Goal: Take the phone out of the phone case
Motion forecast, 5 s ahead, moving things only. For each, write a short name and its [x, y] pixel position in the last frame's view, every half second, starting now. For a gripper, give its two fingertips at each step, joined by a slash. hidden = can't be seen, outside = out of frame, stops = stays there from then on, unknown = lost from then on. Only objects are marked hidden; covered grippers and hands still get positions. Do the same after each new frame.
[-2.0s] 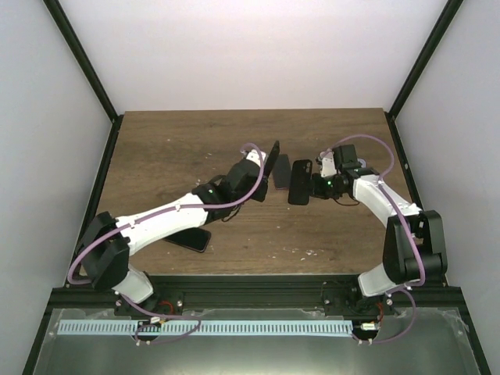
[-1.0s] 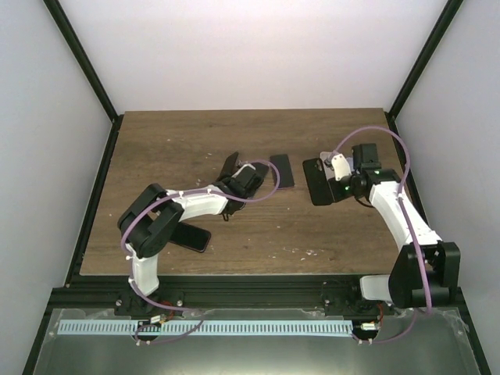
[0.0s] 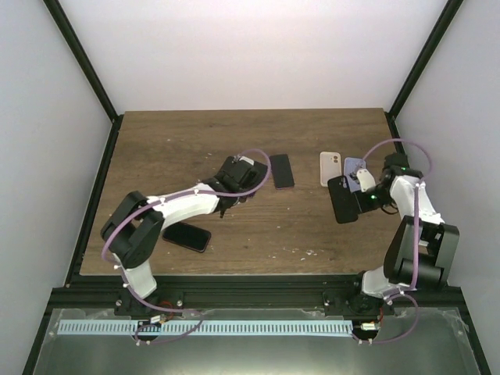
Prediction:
black phone case: [342, 199] [358, 211] [354, 216] stops
pink-edged phone: [187, 236] [187, 236] [187, 236] [187, 236] [192, 233] [198, 228] [200, 227] [202, 228] [228, 197] [259, 163] [264, 166]
black phone case: [187, 236] [187, 236] [187, 236] [187, 236] [192, 233] [198, 228] [200, 227] [202, 228] [228, 197] [259, 163] [264, 166]
robot's left gripper: [227, 177]/[244, 184] [233, 179]/[252, 184] [210, 207]/[236, 207] [177, 244]/[203, 230] [175, 245]/[197, 226] [184, 227]/[209, 215] [188, 227]/[211, 219] [191, 227]/[213, 219] [215, 187]/[238, 181] [244, 160]/[267, 155] [249, 163]/[272, 159]
robot's right gripper: [352, 205]/[353, 205] [368, 221]/[368, 221] [365, 220]/[380, 222] [357, 191]/[372, 188] [320, 182]/[330, 179] [320, 181]/[329, 178] [319, 180]/[328, 177] [319, 180]/[328, 178] [322, 166]/[330, 162] [284, 179]/[291, 171] [266, 179]/[268, 176]

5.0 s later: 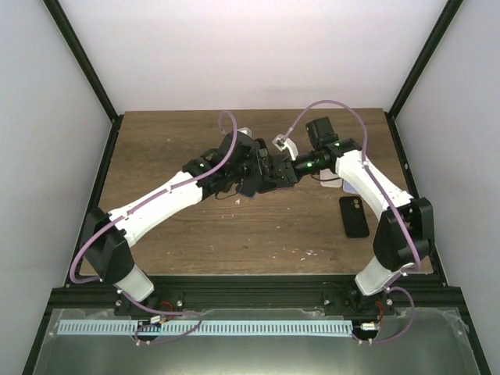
pink-edged phone: [264, 166] [269, 161] [275, 167] [275, 170] [272, 170] [262, 172] [261, 176] [262, 177] [263, 178] [265, 181] [267, 181]
black phone case: [264, 166] [269, 161] [275, 167] [275, 170] [272, 170] [262, 172] [261, 176] [262, 177] [263, 178] [265, 181] [267, 181]
robot's left gripper: [249, 163]/[272, 159] [218, 149]/[244, 143] [253, 157]/[262, 163] [275, 164]/[275, 166] [267, 160]/[267, 161] [261, 166]/[261, 167] [260, 168]/[260, 169] [260, 169]/[260, 169] [262, 171]/[261, 172] [265, 173]/[264, 174] [267, 174]/[265, 175]
robot's right gripper: [266, 179]/[269, 176] [277, 173]/[278, 172] [284, 182]/[284, 181] [284, 185]/[284, 184] [287, 185]/[286, 173] [285, 200]/[284, 185] [278, 206]/[277, 193] [275, 209]/[274, 200] [274, 209]/[273, 205] stops

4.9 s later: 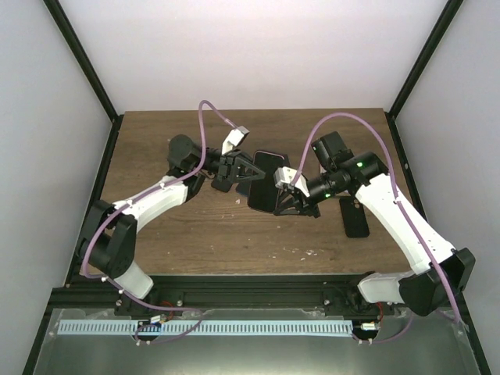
pink-edged phone: [266, 181] [267, 181] [266, 176] [264, 165] [262, 162] [266, 159] [282, 172] [284, 183] [285, 187] stops
black phone case: [266, 181] [267, 181] [266, 176] [264, 165] [262, 162] [266, 159] [282, 172] [285, 183] [286, 187] stops
robot's left gripper: [266, 174]/[265, 175] [268, 173]/[267, 173] [266, 168]/[265, 168] [263, 159]/[262, 159] [262, 156]/[261, 156] [263, 153]/[263, 153] [263, 167]/[269, 166] [259, 181]/[273, 187] [291, 197]/[300, 211] [288, 194]/[294, 206] [290, 193]/[291, 194]
robot's right gripper: [275, 212]/[274, 208] [276, 208]/[276, 204] [275, 202]/[275, 198] [271, 183]/[273, 176] [267, 176]/[268, 170] [268, 171]/[268, 170] [287, 185]/[288, 185] [289, 194]/[289, 194] stops

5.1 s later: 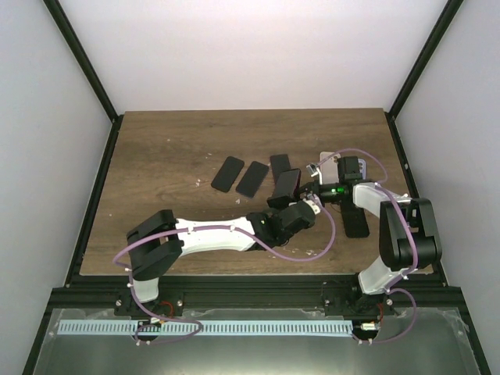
pink-edged phone: [285, 190] [284, 187] [282, 179] [266, 172] [255, 169] [251, 169] [246, 174] [244, 197] [247, 218] [248, 217] [251, 210]
black phone case: [287, 190] [289, 188] [297, 175] [308, 183] [318, 191] [326, 208] [327, 215] stops
robot's left gripper: [290, 192]/[291, 194] [288, 187]/[289, 189] [284, 178]/[285, 179] [266, 174]/[267, 176] [257, 172]/[258, 173] [254, 173]/[255, 174] [248, 176]/[249, 177] [240, 191]/[241, 193] [251, 219]/[251, 220] [252, 217]/[253, 220] [258, 217]/[259, 221]
robot's right gripper: [290, 197]/[290, 197] [291, 197]/[292, 197] [297, 190]/[298, 190] [315, 193]/[316, 193] [326, 188]/[326, 188] [333, 224]/[334, 224] [332, 221]/[337, 220] [340, 212]/[352, 209] [332, 183]/[343, 178] [330, 180]/[340, 176] [330, 170]/[340, 168]

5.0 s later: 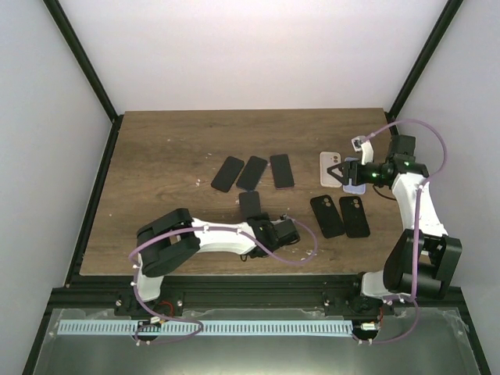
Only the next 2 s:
robot's left gripper: [258, 217]/[259, 221] [259, 217]/[263, 229] [251, 212]/[261, 230] [250, 198]/[264, 217] [204, 162]/[228, 172]
robot's right gripper: [330, 170]/[340, 168] [328, 177]/[340, 175] [334, 156]/[356, 154] [341, 143]/[365, 140] [346, 131]/[372, 129]

